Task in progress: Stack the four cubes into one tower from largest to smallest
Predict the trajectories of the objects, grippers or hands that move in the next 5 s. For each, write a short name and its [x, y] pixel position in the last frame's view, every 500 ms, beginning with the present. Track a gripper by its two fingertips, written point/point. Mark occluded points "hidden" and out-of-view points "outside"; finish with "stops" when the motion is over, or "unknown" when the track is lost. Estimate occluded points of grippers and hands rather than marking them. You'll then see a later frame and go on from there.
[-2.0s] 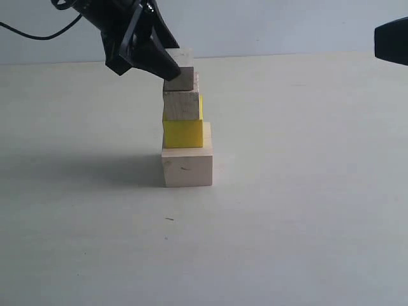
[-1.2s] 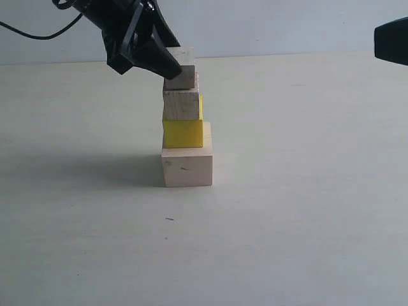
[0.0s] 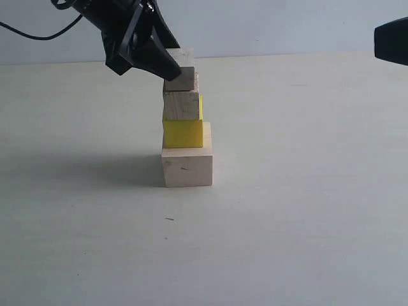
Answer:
robot's left gripper: [178, 55]/[178, 78] [178, 54]/[178, 78] [178, 53]/[178, 78] [178, 49]/[179, 77] [175, 50]/[175, 79] [175, 50]/[175, 79] [172, 52]/[172, 81] [167, 45]/[165, 76] [142, 47]/[142, 48] [152, 71]/[152, 71] [157, 66]/[157, 67]
robot's right gripper: [373, 41]/[374, 41] [373, 41]/[374, 41] [373, 41]/[374, 41] [373, 41]/[374, 41] [373, 41]/[374, 41] [373, 41]/[374, 41] [373, 41]/[374, 41] [373, 41]/[374, 41] [371, 44]/[372, 44] [371, 52]/[371, 52] [372, 54]/[373, 54]

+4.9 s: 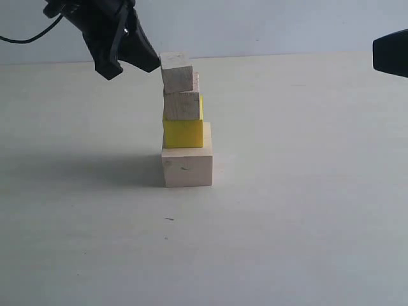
robot's left gripper: [156, 66]/[156, 67] [158, 61]/[158, 61] [159, 60]/[159, 61] [147, 45]/[147, 46] outside [92, 21]/[92, 21] [58, 27]/[59, 27] [57, 26]/[57, 26] outside outside outside
robot's right gripper: [372, 54]/[373, 54] [372, 54]/[373, 54] [372, 55]/[373, 55] [372, 55]/[373, 55] [372, 55]/[373, 55] [374, 44]/[374, 44] stops

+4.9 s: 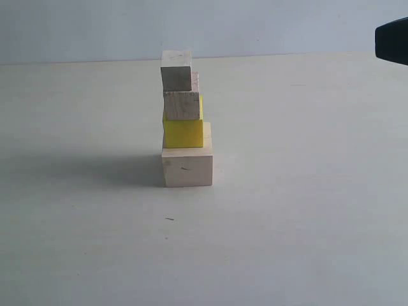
robot's right gripper: [375, 41]/[375, 41] [375, 41]/[375, 41] [375, 41]/[375, 41] [375, 41]/[375, 41] [375, 41]/[375, 41] [375, 41]/[375, 41] [375, 41]/[375, 41] [376, 40]/[377, 40] outside outside outside

